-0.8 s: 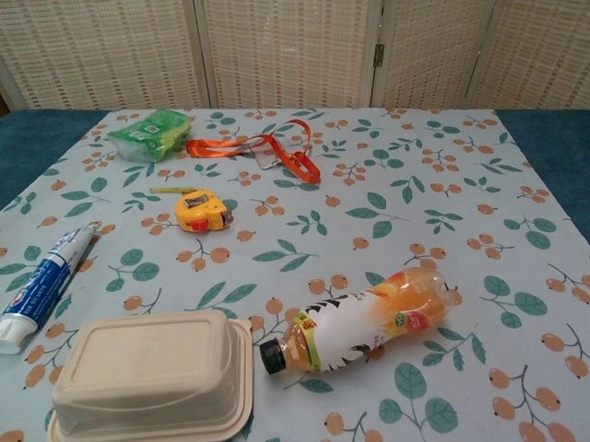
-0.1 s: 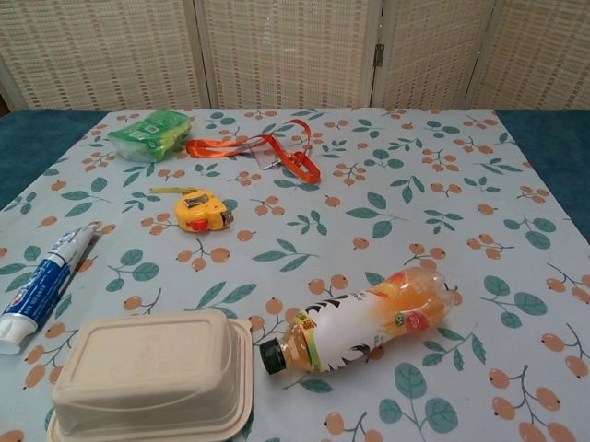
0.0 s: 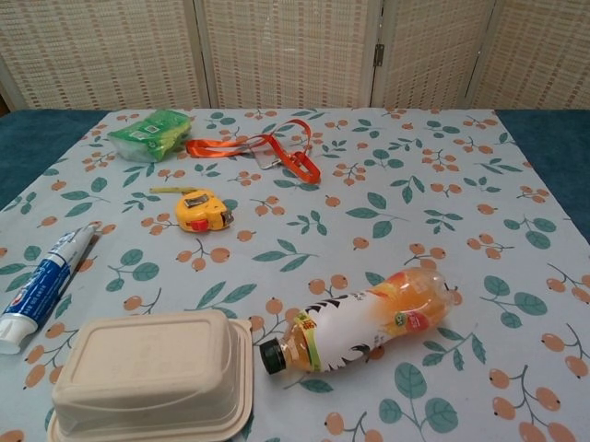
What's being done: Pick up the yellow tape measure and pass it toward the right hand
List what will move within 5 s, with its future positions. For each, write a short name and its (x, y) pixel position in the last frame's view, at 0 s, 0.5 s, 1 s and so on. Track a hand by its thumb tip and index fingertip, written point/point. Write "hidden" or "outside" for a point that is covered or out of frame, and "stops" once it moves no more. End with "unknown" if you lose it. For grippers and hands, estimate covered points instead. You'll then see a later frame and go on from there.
yellow tape measure: (203, 211) (203, 211) (203, 211) (203, 211) (198, 213) (195, 214) (195, 216) (200, 204) (241, 179) (287, 154) (326, 135)
left robot hand: outside outside (161, 215)/(217, 160) (174, 230)/(225, 187) (165, 232)/(209, 193) (160, 231)/(198, 193) (168, 235)/(201, 198) (181, 224)/(209, 184) (221, 203)/(248, 156) (268, 182)/(291, 129) (309, 167)/(328, 109)

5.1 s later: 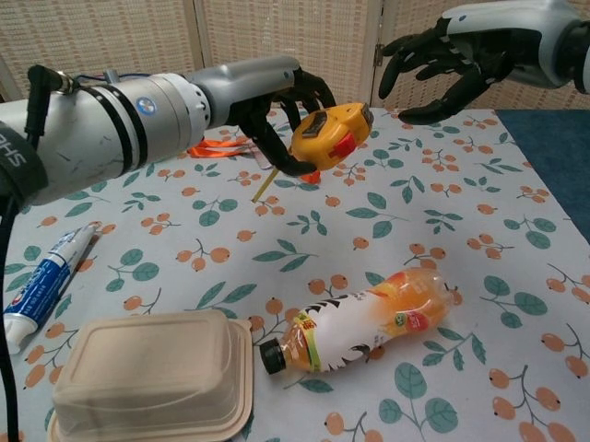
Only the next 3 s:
yellow tape measure: (330, 136) (336, 139) (340, 148) (336, 152) (335, 157) (329, 162) (329, 164)
left robot hand: (313, 168)/(331, 110) (320, 171)/(336, 113) (325, 180)/(342, 122) (320, 183)/(337, 126) (319, 186)/(336, 130) (314, 192)/(330, 136) (313, 193)/(330, 138)
right robot hand: (402, 116)/(383, 96) (384, 131)/(367, 108) (377, 137)/(360, 116) (378, 145)/(362, 122) (377, 150)/(362, 126) (378, 152)/(383, 141) (377, 153)/(382, 142)

